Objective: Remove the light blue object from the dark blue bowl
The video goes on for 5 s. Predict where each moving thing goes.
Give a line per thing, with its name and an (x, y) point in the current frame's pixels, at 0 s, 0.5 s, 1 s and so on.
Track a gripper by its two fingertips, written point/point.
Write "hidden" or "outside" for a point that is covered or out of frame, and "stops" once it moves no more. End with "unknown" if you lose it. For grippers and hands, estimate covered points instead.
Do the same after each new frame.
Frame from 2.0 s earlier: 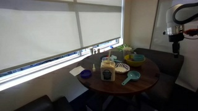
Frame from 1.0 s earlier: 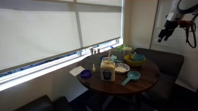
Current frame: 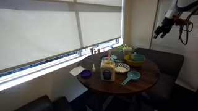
gripper: (161, 38)/(155, 39) (149, 38)/(143, 39) (136, 41)/(132, 43) (129, 41)/(126, 43) (119, 45)/(118, 49) (114, 52)/(117, 56) (111, 53)/(114, 56) (112, 54)/(114, 57) (113, 55)/(114, 58) (112, 55)/(112, 57) (111, 55)/(112, 55)

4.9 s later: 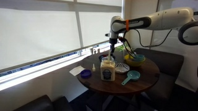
light blue carton-shaped object: (111, 58) (111, 58) (111, 58) (111, 58) (111, 58) (110, 57) (108, 50) (113, 49) (119, 49) (121, 48) (124, 46)
gripper: (111, 55)/(112, 56) (111, 54)/(111, 56) (110, 53)/(111, 56) (109, 56)/(111, 59) (109, 57)/(111, 60) (109, 57)/(110, 59) (107, 49)/(107, 52) (111, 46)/(111, 49) (121, 47)/(119, 49) (122, 46)/(120, 48) (127, 46)/(123, 48)

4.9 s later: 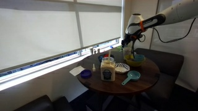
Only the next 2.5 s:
light blue carton-shaped object: (124, 46) (128, 47) (128, 47) (133, 48) (135, 52) (136, 54)
gripper: (126, 46)/(123, 47) (131, 49)/(127, 50) (132, 50)/(128, 50) (136, 49)/(131, 49) (138, 52)/(133, 52) (140, 49)/(132, 48)

